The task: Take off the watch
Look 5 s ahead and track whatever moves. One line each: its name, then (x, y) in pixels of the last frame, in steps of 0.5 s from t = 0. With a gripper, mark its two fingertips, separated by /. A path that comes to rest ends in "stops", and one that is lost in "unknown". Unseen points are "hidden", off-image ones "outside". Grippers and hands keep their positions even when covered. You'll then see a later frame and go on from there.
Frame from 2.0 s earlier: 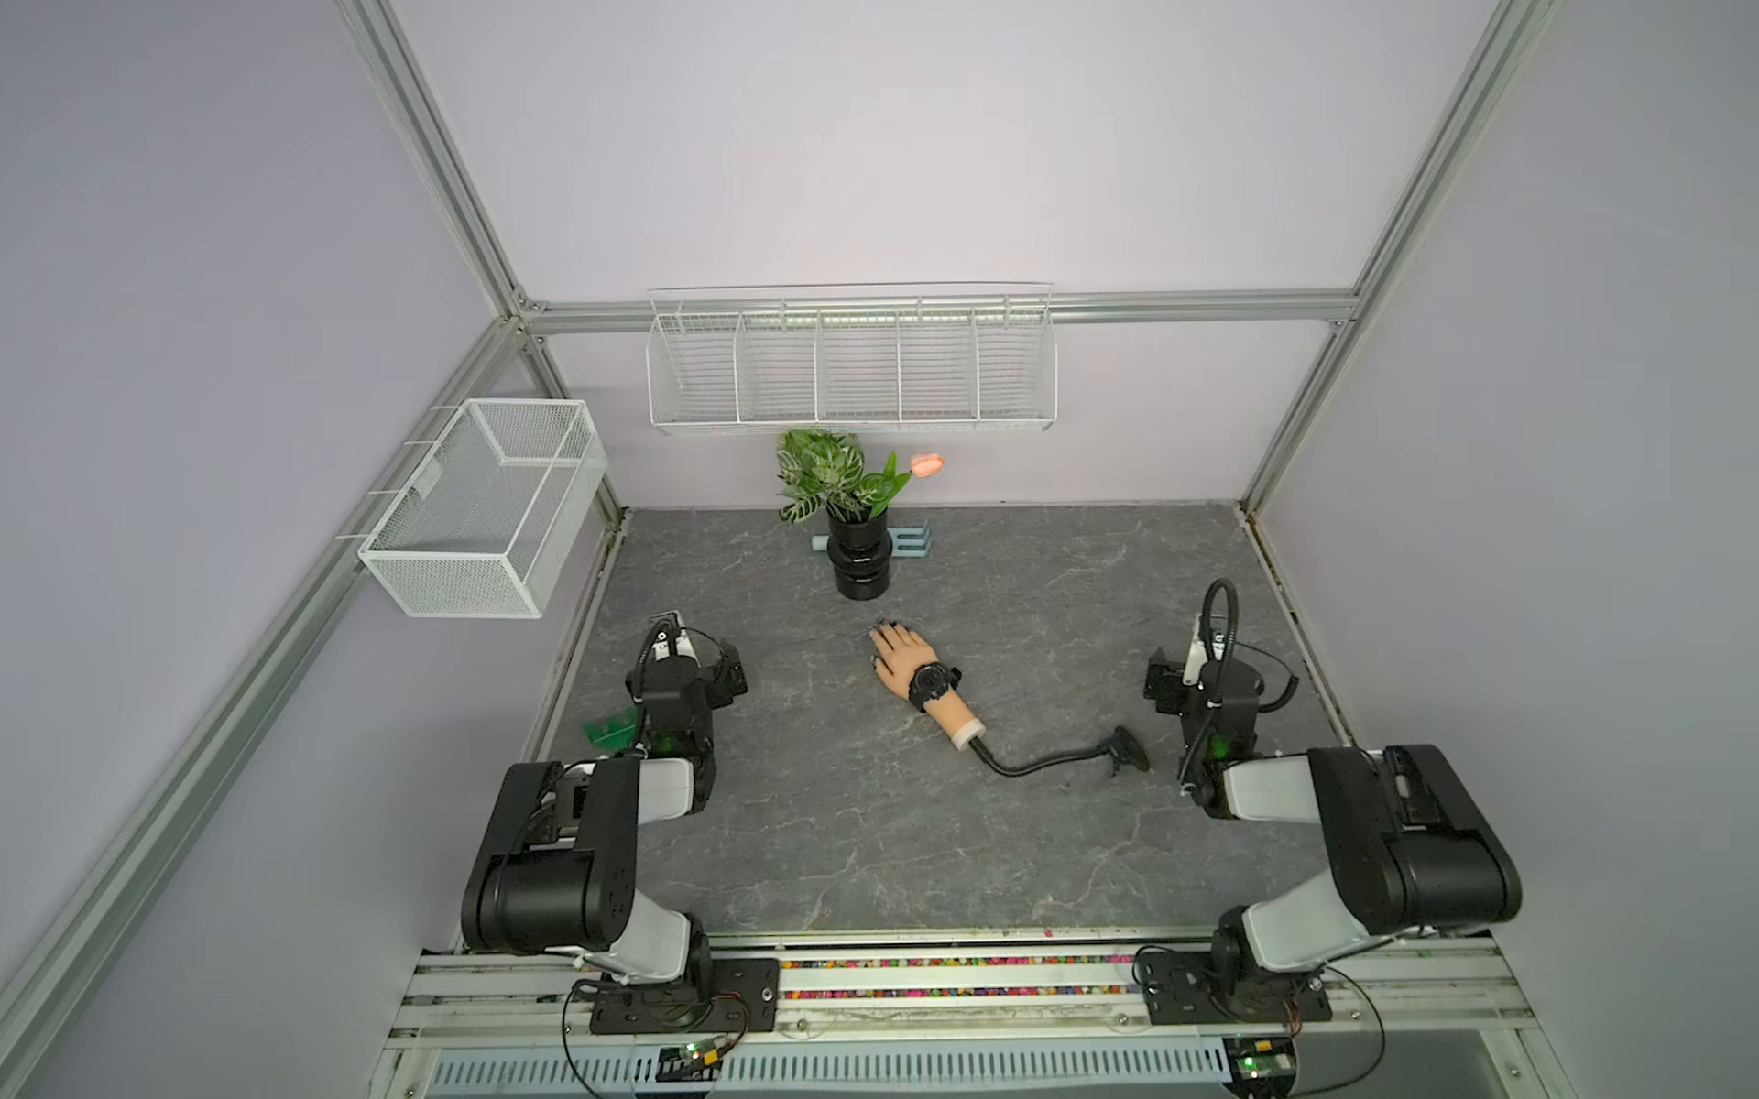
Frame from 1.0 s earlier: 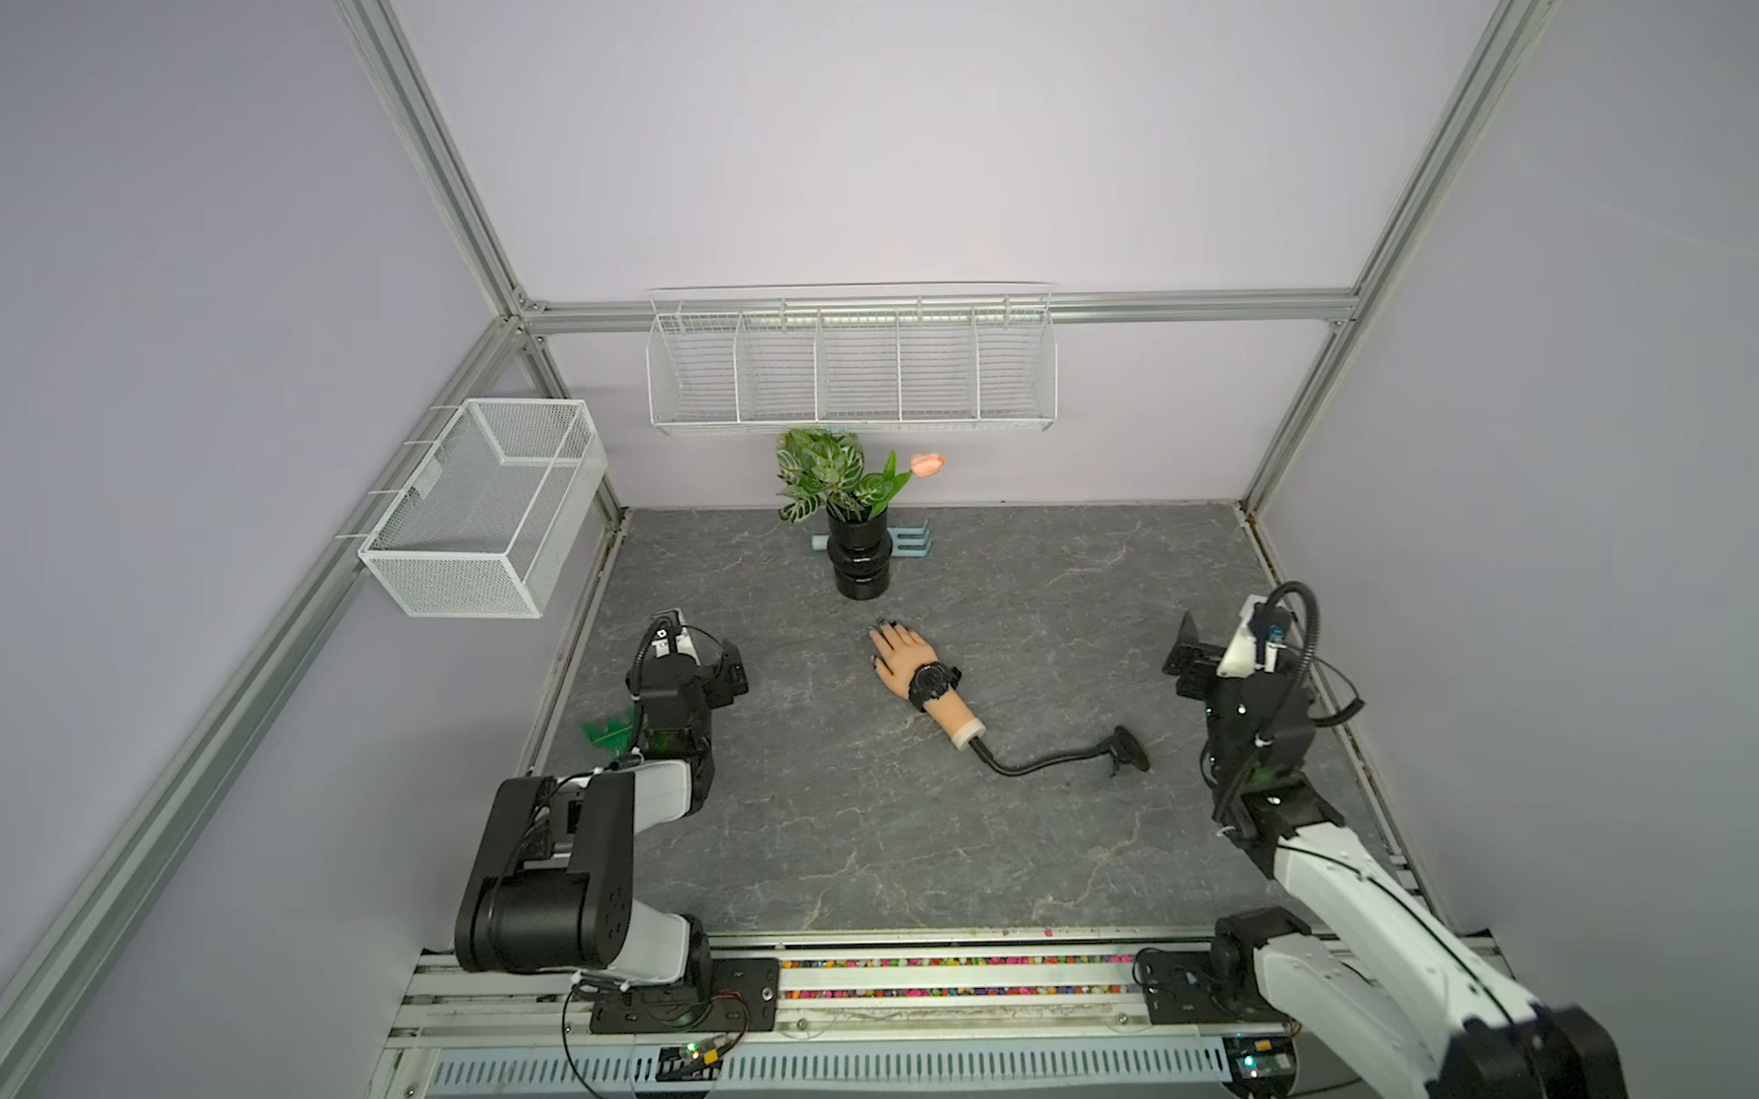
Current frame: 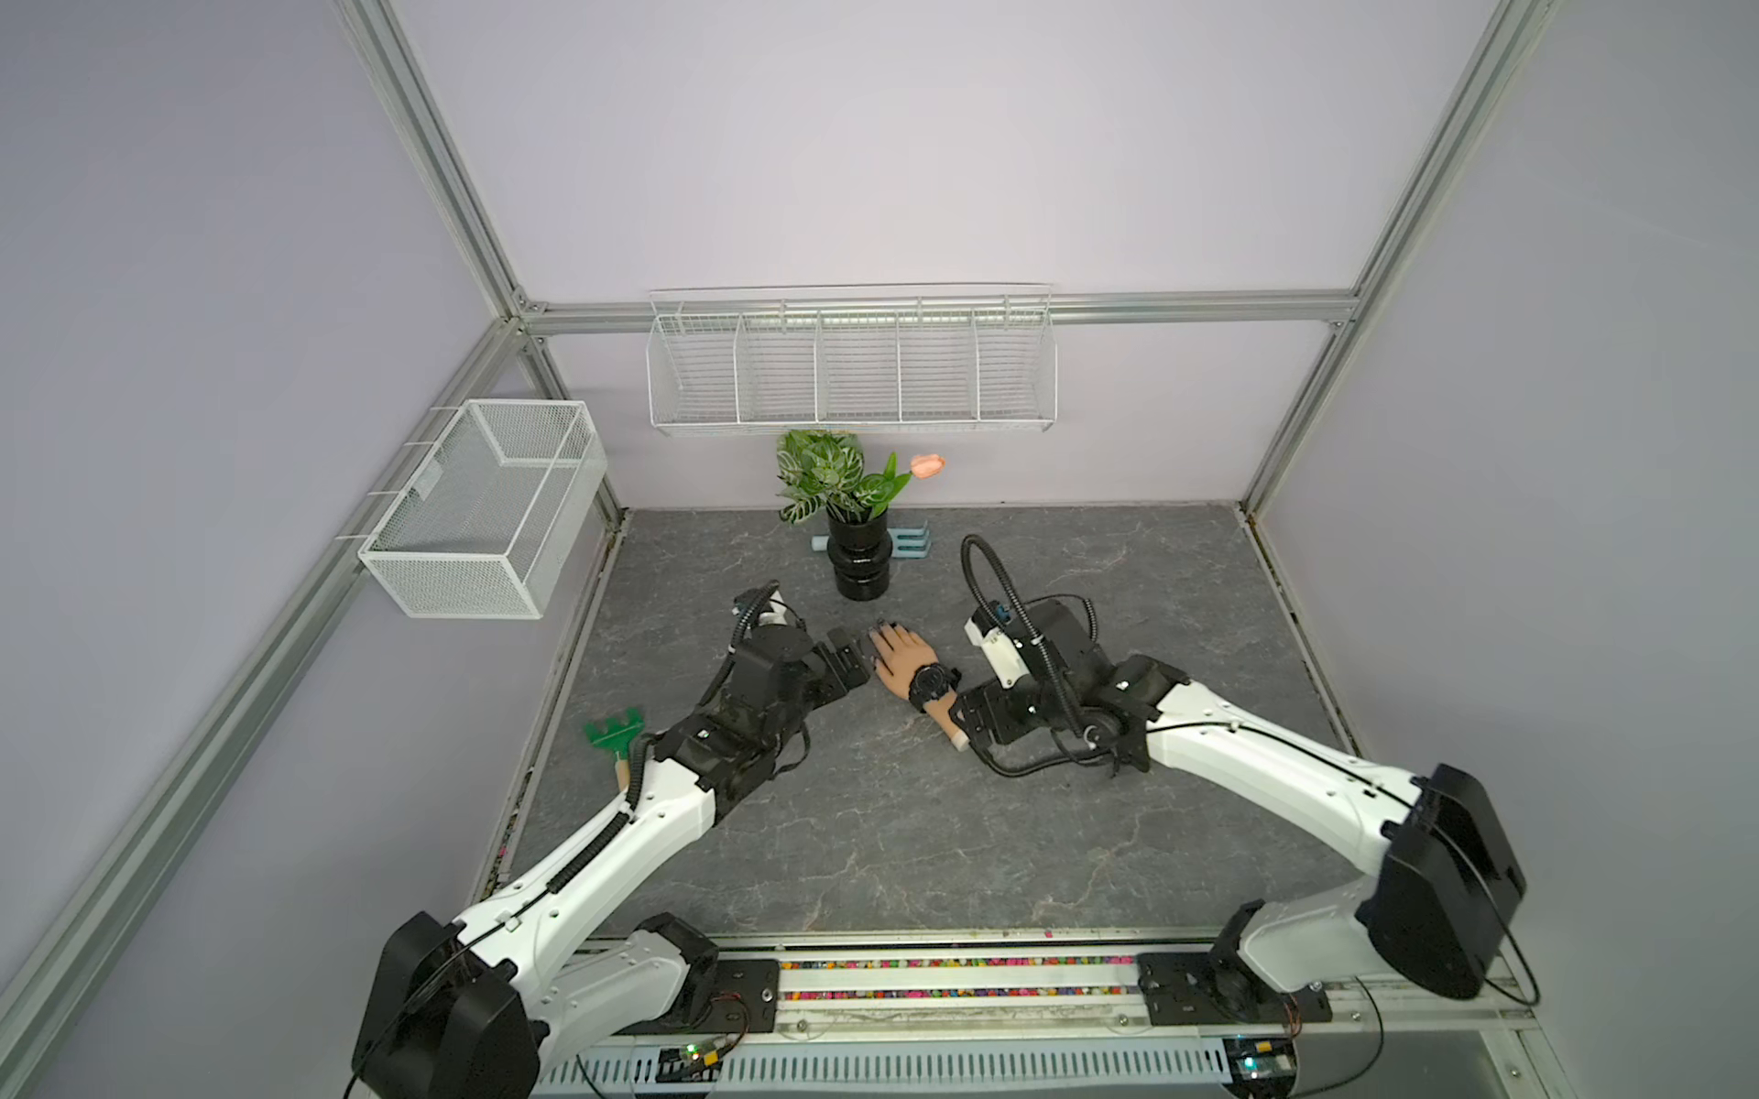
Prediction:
mannequin hand with gooseneck stand: (948, 703) (948, 703) (948, 703) (946, 703) (934, 722) (926, 750) (929, 753) (934, 750) (934, 754) (931, 767) (927, 770)
black wristwatch: (934, 681) (933, 682) (931, 684) (929, 684) (920, 705) (913, 734) (915, 736) (918, 734) (920, 735) (909, 757) (906, 771)
robot's left gripper: (796, 662)/(857, 634) (815, 669)/(884, 660) (802, 670)/(872, 662) (798, 673)/(868, 662) (779, 670)/(852, 666) (839, 657)/(873, 736) (870, 687)/(872, 761) (881, 710)/(873, 769) (882, 719)/(880, 736) (873, 740)/(870, 758) (871, 750)/(870, 765)
robot's right gripper: (953, 713)/(1004, 688) (932, 746)/(977, 716) (935, 746)/(980, 715) (937, 735)/(968, 714) (928, 753)/(949, 740) (928, 782)/(945, 771) (934, 775)/(947, 769) (937, 766)/(949, 762) (937, 763)/(949, 760) (956, 747)/(980, 720) (971, 813)/(993, 746)

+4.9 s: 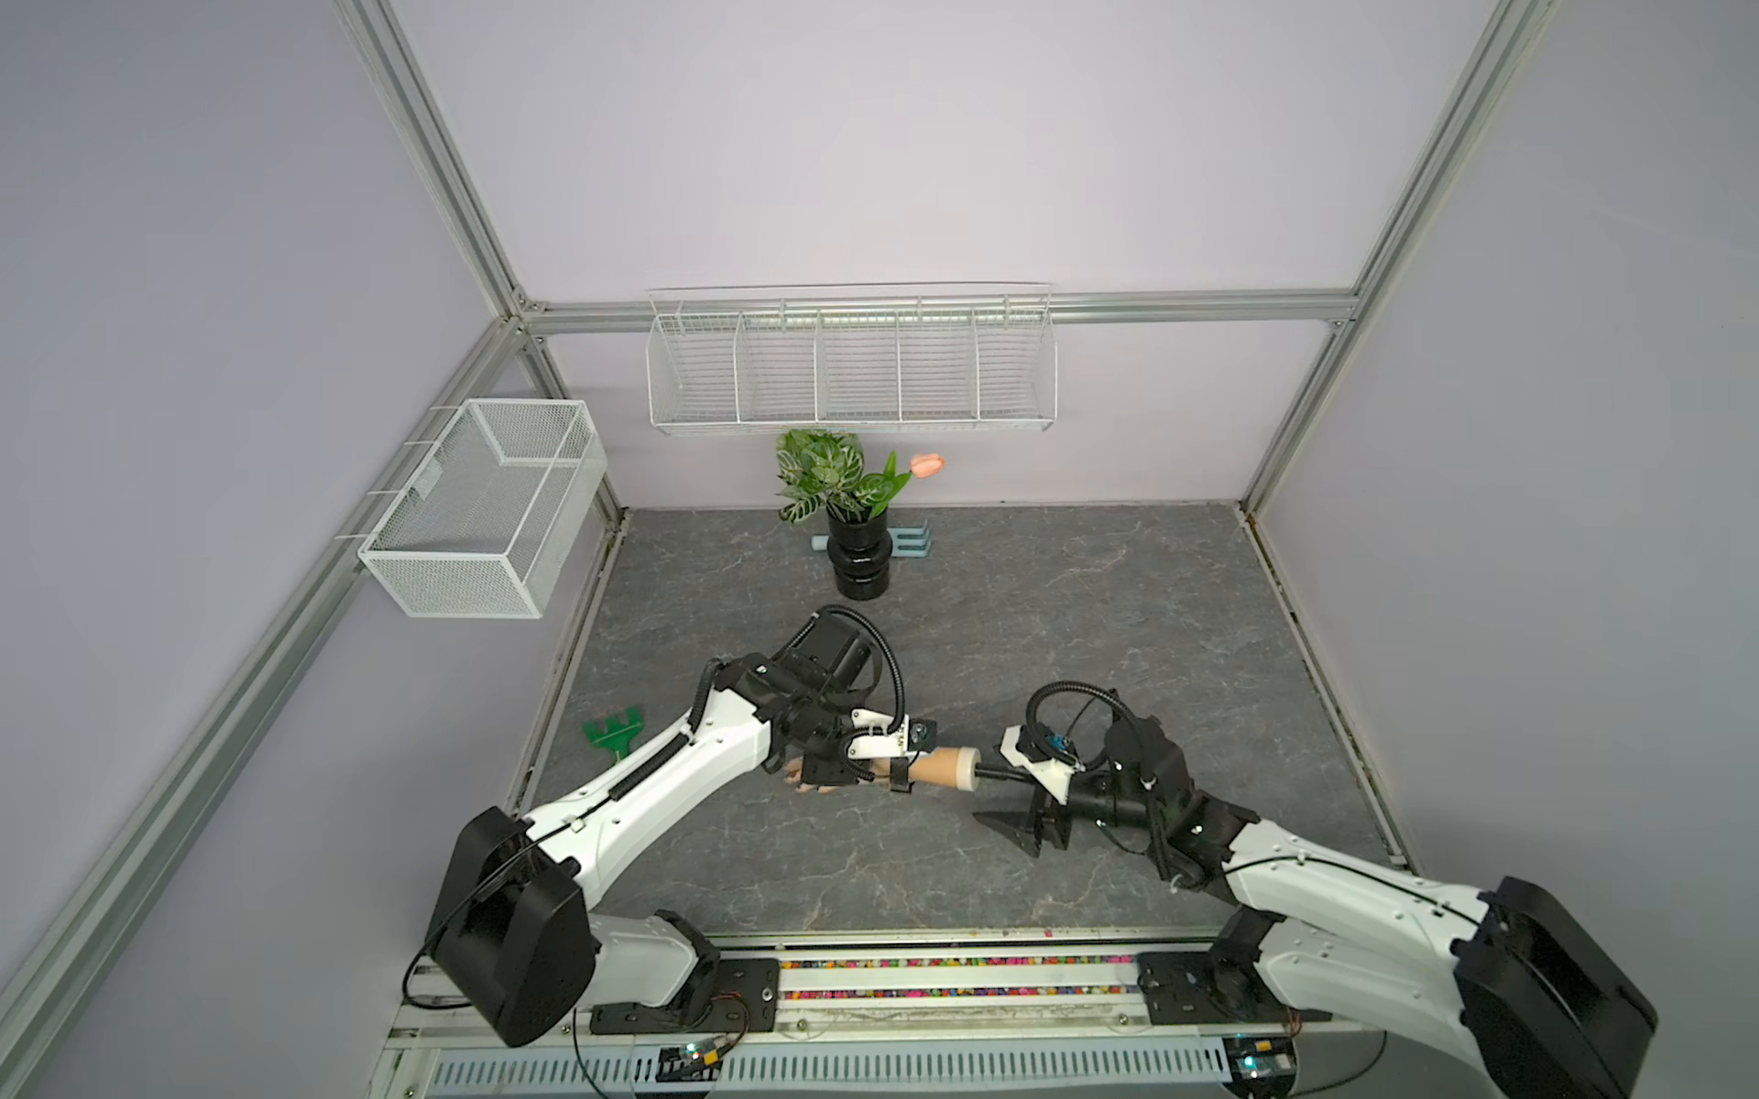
mannequin hand with gooseneck stand: (926, 769) (929, 772) (943, 764) (949, 760) (955, 755) (960, 752) (961, 749) (949, 762) (933, 784) (933, 778) (943, 765)
black wristwatch: (904, 769) (910, 778) (926, 772) (933, 768) (939, 764) (943, 760) (942, 758) (933, 769) (923, 789) (923, 783) (932, 771)
robot's left gripper: (870, 749)/(869, 766) (878, 765)/(876, 778) (897, 748)/(897, 791) (897, 680)/(916, 746) (844, 586)/(915, 618) (811, 665)/(883, 672) (806, 659)/(878, 666) (824, 655)/(887, 700) (910, 746)/(905, 829) (943, 758)/(930, 819) (934, 759)/(924, 812)
robot's right gripper: (974, 814)/(994, 752) (970, 780)/(1001, 729) (974, 752)/(1019, 725) (1009, 699)/(1058, 681) (925, 764)/(979, 729) (930, 765)/(970, 758) (933, 771)/(958, 767) (943, 777)/(956, 768) (930, 811)/(936, 796) (938, 803)/(943, 788) (939, 793)/(944, 780)

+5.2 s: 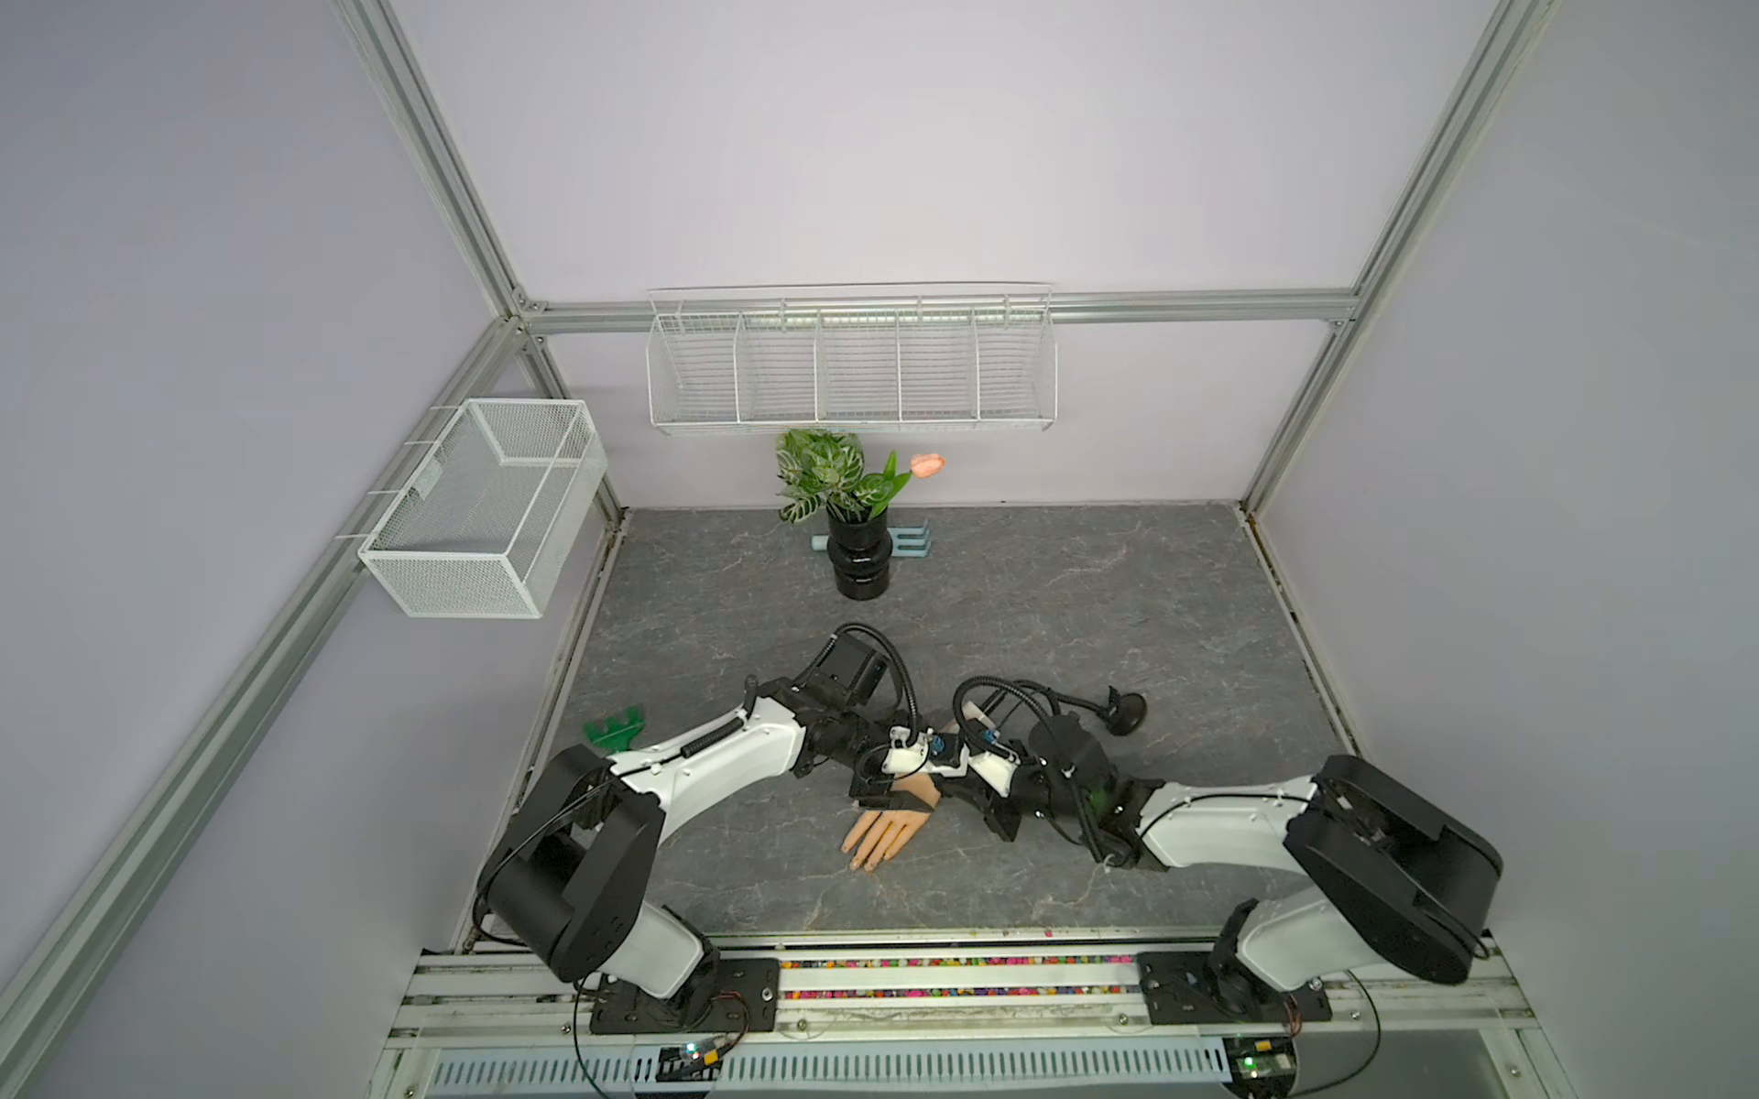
robot's left gripper: (940, 755)/(930, 807) (950, 745)/(939, 796) (952, 645)/(941, 695) (956, 722)/(938, 765) (949, 744)/(944, 757) (949, 746)/(943, 761) stops
robot's right gripper: (942, 788)/(946, 779) (947, 794)/(963, 764) (990, 766)/(1019, 716) (1048, 794)/(1094, 735) (1005, 805)/(1046, 747) (983, 810)/(1016, 760) (969, 782)/(990, 746) (963, 769)/(980, 738) (956, 774)/(975, 742) (954, 778)/(970, 750) (955, 781)/(967, 761)

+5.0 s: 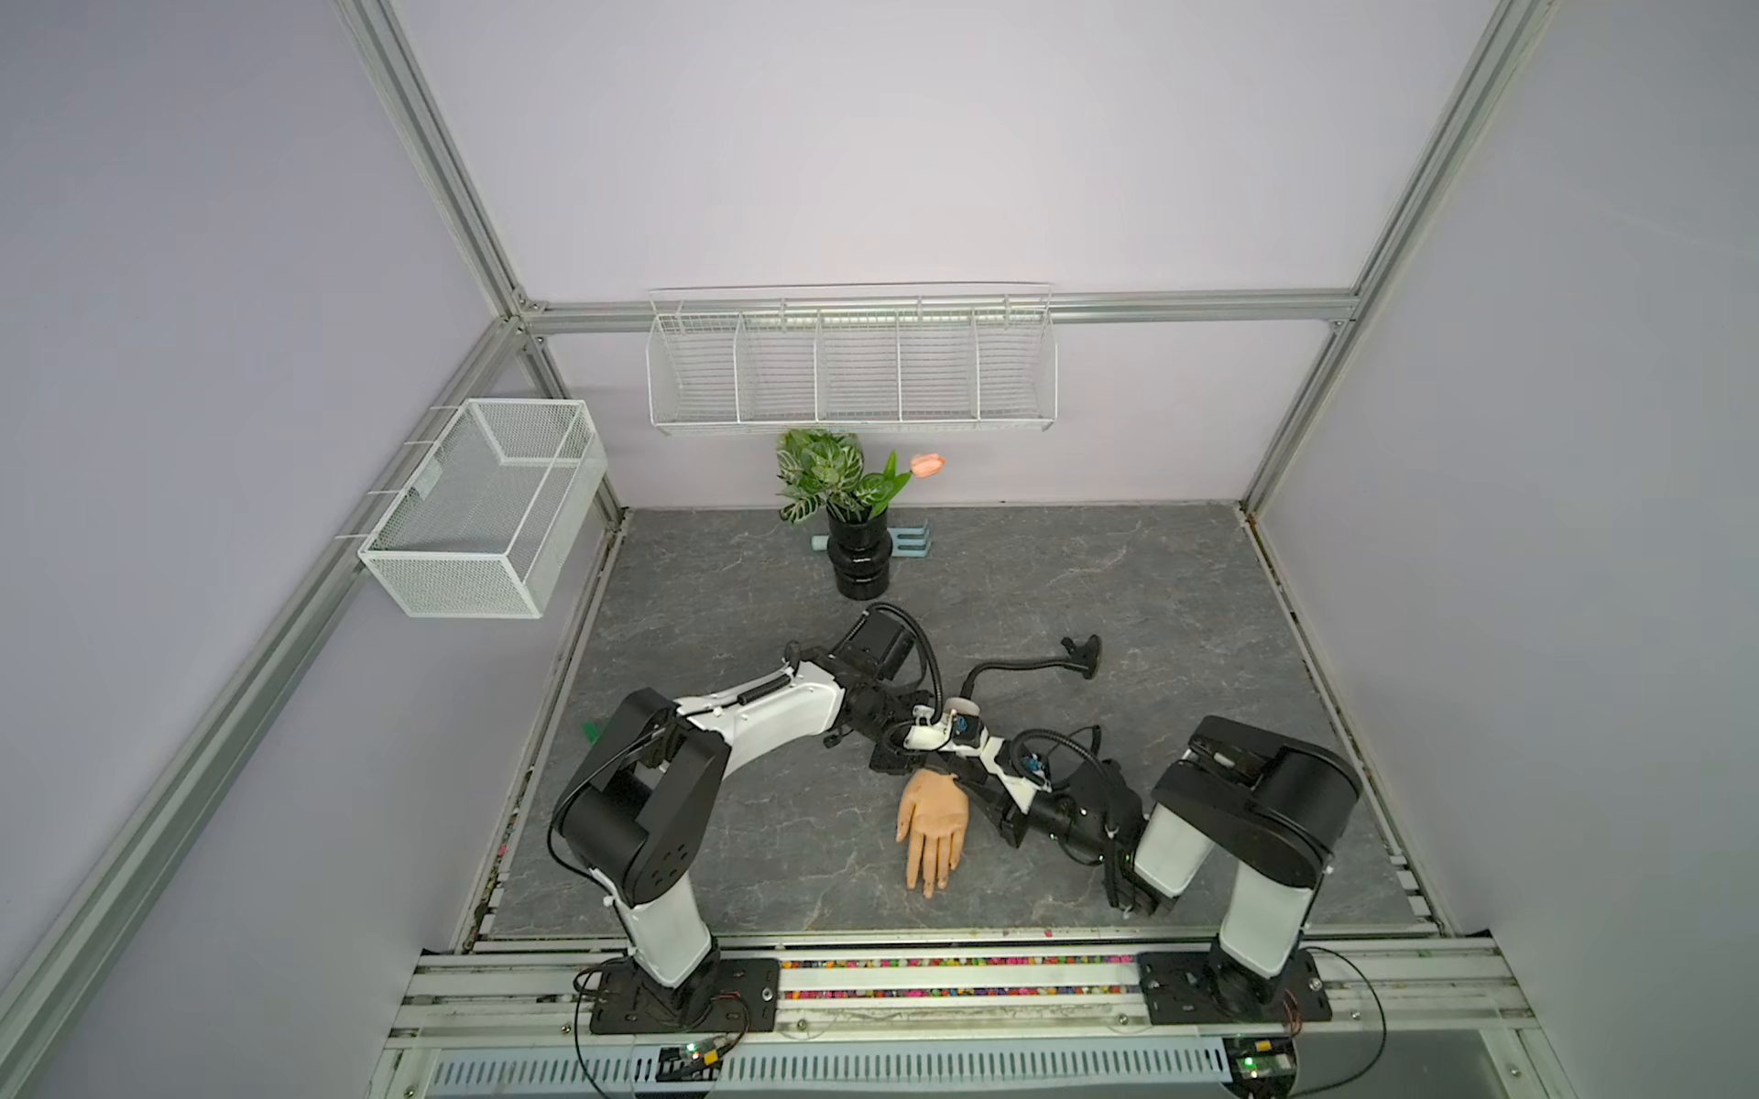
mannequin hand with gooseneck stand: (956, 756) (966, 756) (1000, 756) (1003, 752) (989, 761) (989, 756) (986, 750) (983, 747) stops
black wristwatch: (948, 764) (958, 764) (992, 767) (992, 765) (981, 771) (978, 765) (976, 761) (975, 758) stops
robot's left gripper: (952, 756)/(949, 771) (950, 751)/(946, 767) (938, 731)/(936, 740) (964, 725)/(953, 781) (986, 705)/(970, 763) (987, 732)/(974, 783) (981, 754)/(978, 764) (973, 746)/(971, 759) stops
robot's right gripper: (955, 781)/(967, 761) (961, 774)/(970, 760) (998, 780)/(1008, 768) (996, 778)/(1007, 766) (983, 781)/(992, 768) (982, 775)/(991, 762) (984, 772)/(993, 757) (1007, 771)/(1034, 743) (1020, 743)/(1048, 741) (986, 744)/(1015, 745) (986, 737)/(1012, 739)

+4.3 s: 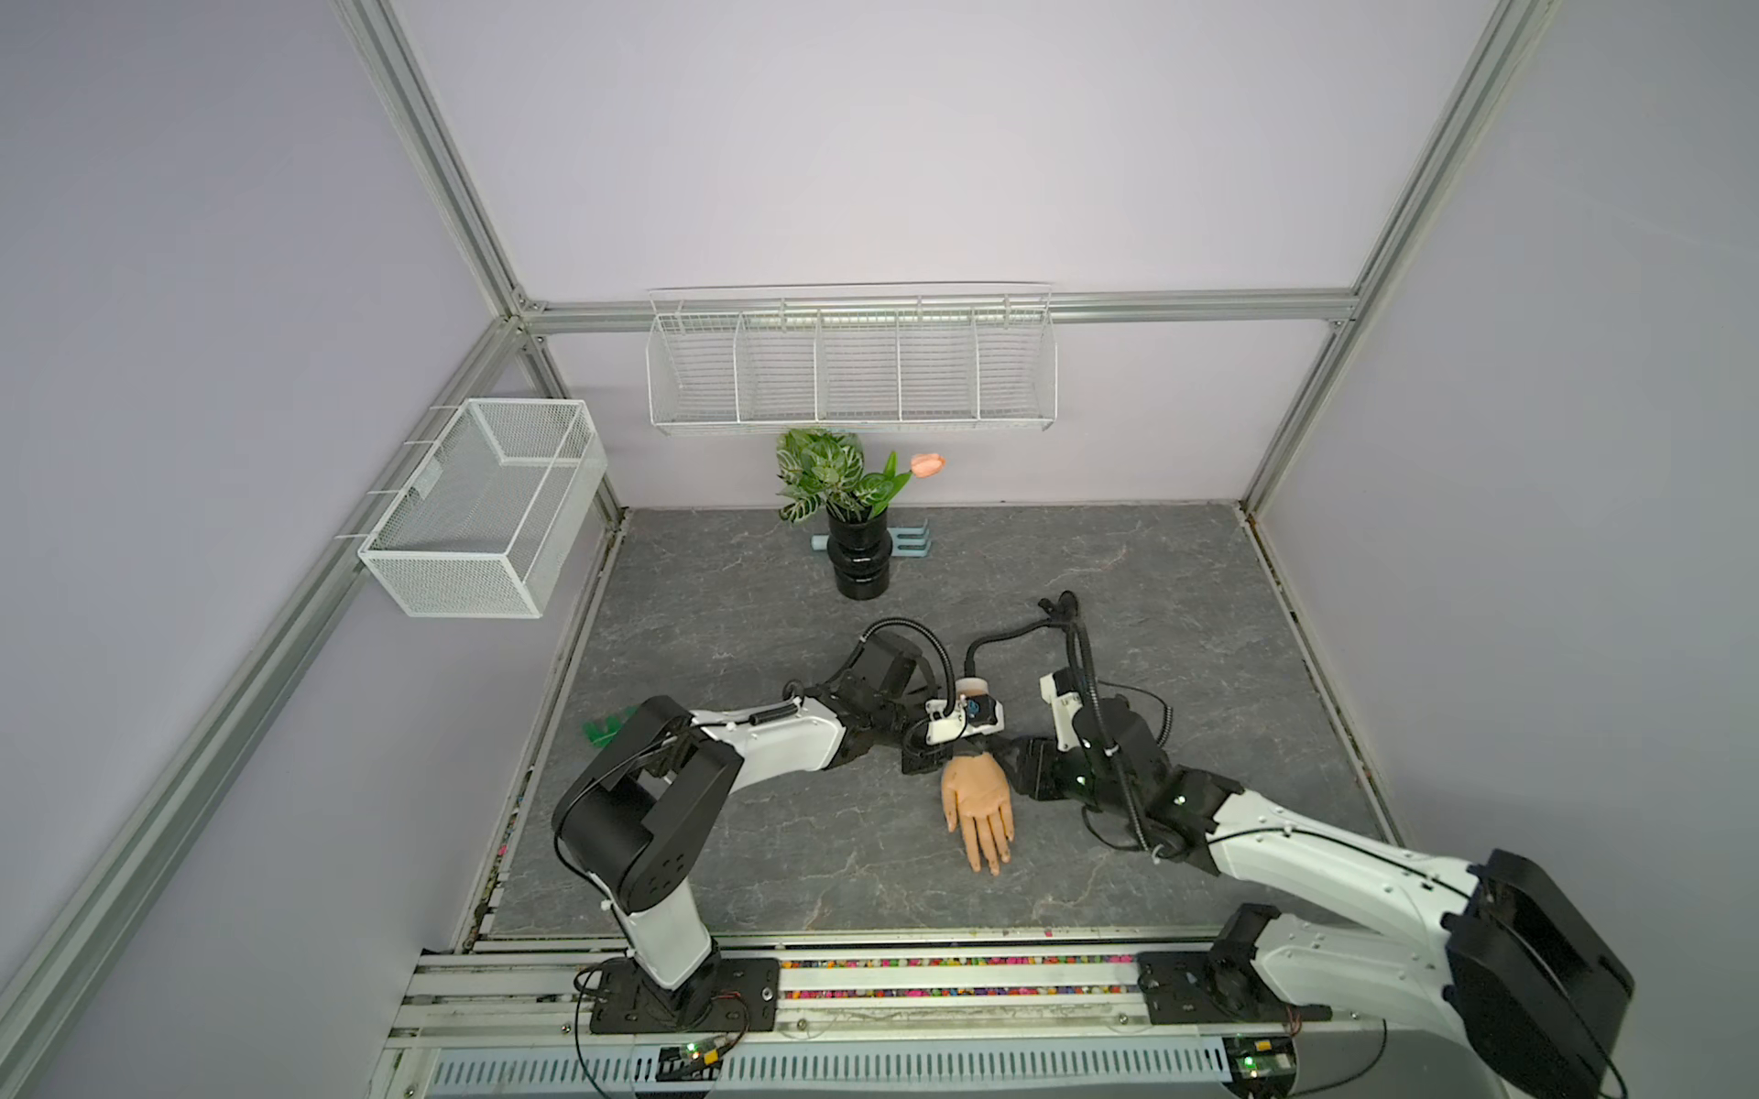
robot's left gripper: (978, 737)/(978, 751) (978, 737)/(978, 751) (977, 735)/(978, 749) (974, 737)/(975, 751) (971, 736)/(974, 750) (963, 737)/(967, 753) (957, 717)/(974, 783) (1008, 684)/(1027, 758) (996, 734)/(1009, 764) (964, 693)/(1005, 752) (863, 689)/(916, 701)
robot's right gripper: (995, 751)/(1025, 751) (985, 741)/(1013, 742) (1011, 742)/(1038, 746) (1011, 727)/(1039, 731) (992, 740)/(1015, 743) (996, 739)/(1018, 743) (1014, 736)/(1041, 738) (1053, 712)/(1091, 717) (1055, 740)/(1091, 740) (1009, 780)/(1042, 735) (994, 751)/(1019, 717)

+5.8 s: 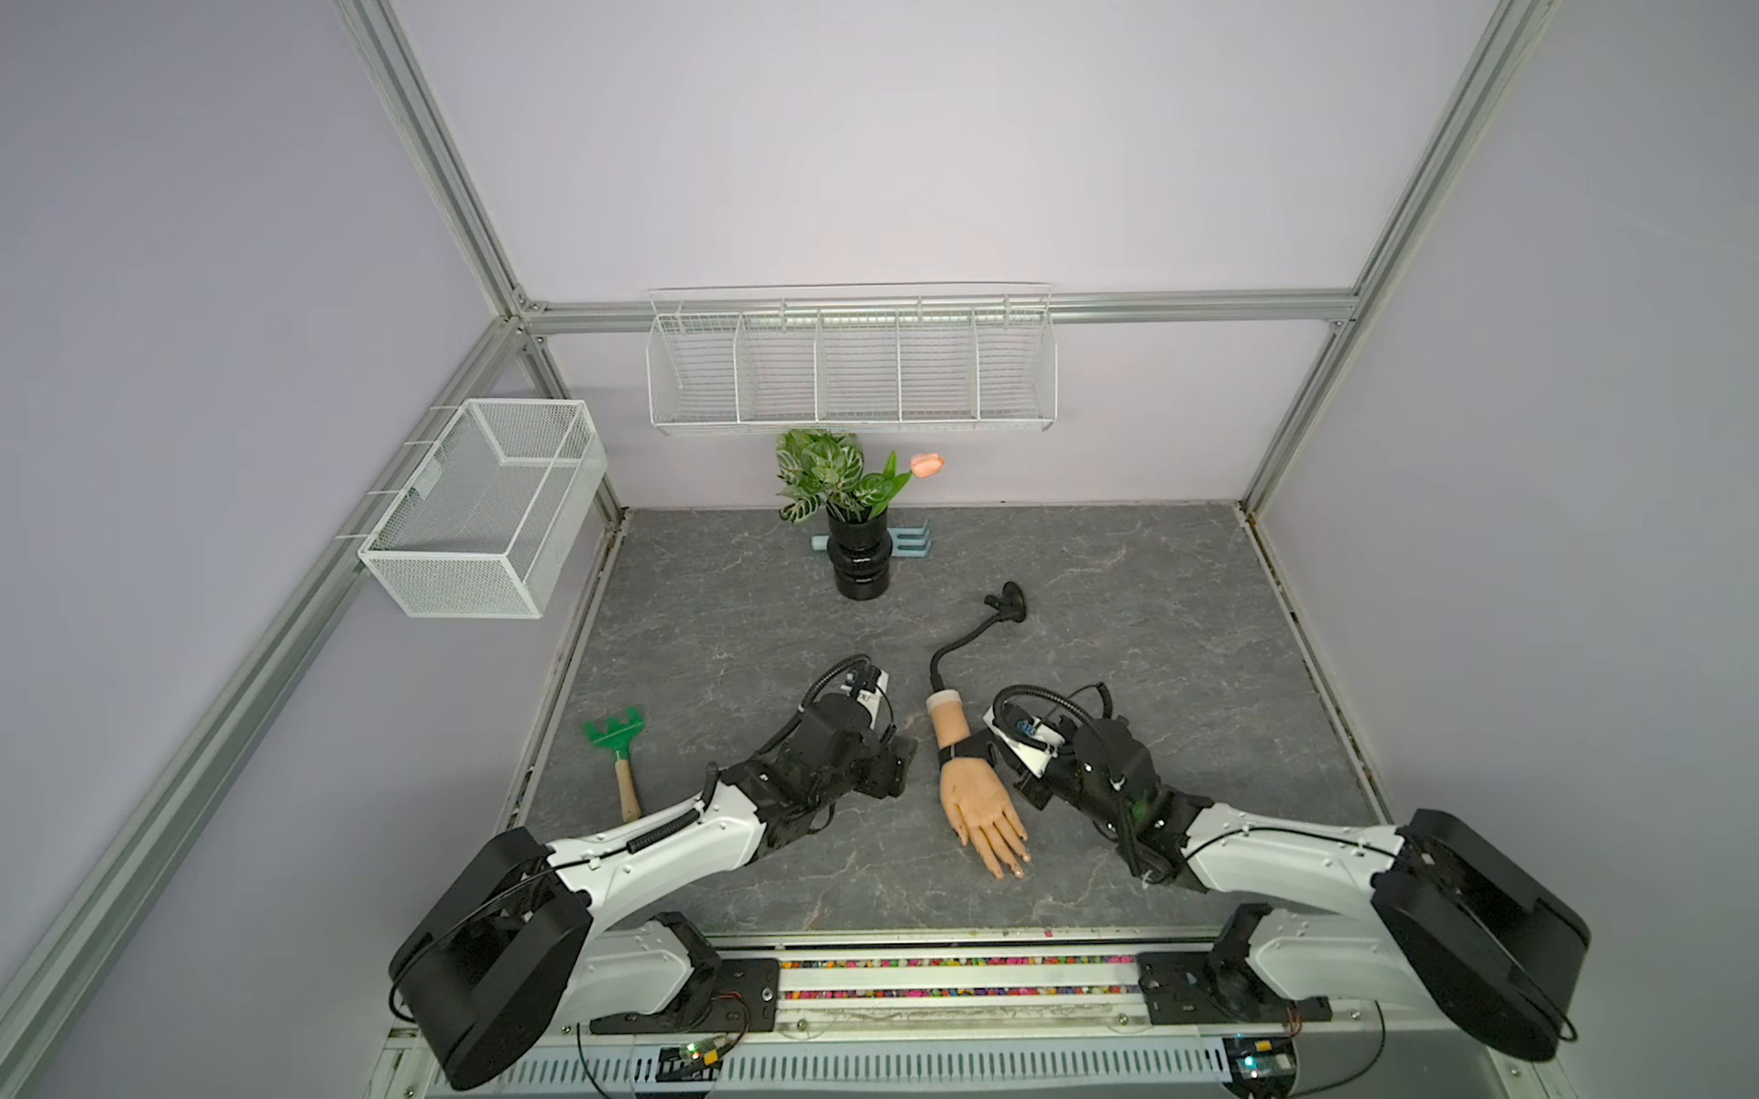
black wristwatch: (962, 750) (971, 745) (976, 740) (976, 734) stops
robot's left gripper: (863, 730)/(914, 745) (905, 746)/(938, 769) (922, 743)/(959, 772) (927, 738)/(966, 758) (947, 736)/(978, 755) (961, 741)/(964, 742) (963, 708)/(994, 725) (935, 726)/(971, 746) (918, 725)/(957, 743) (904, 732)/(943, 746) (917, 741)/(954, 757)
robot's right gripper: (989, 736)/(1000, 720) (974, 728)/(985, 712) (961, 722)/(978, 709) (964, 717)/(980, 711) (966, 712)/(982, 709) (992, 720)/(1017, 717) (1003, 739)/(1039, 724) (997, 750)/(1029, 719) (1004, 696)/(1029, 657) (1008, 737)/(1018, 708) (992, 727)/(998, 701)

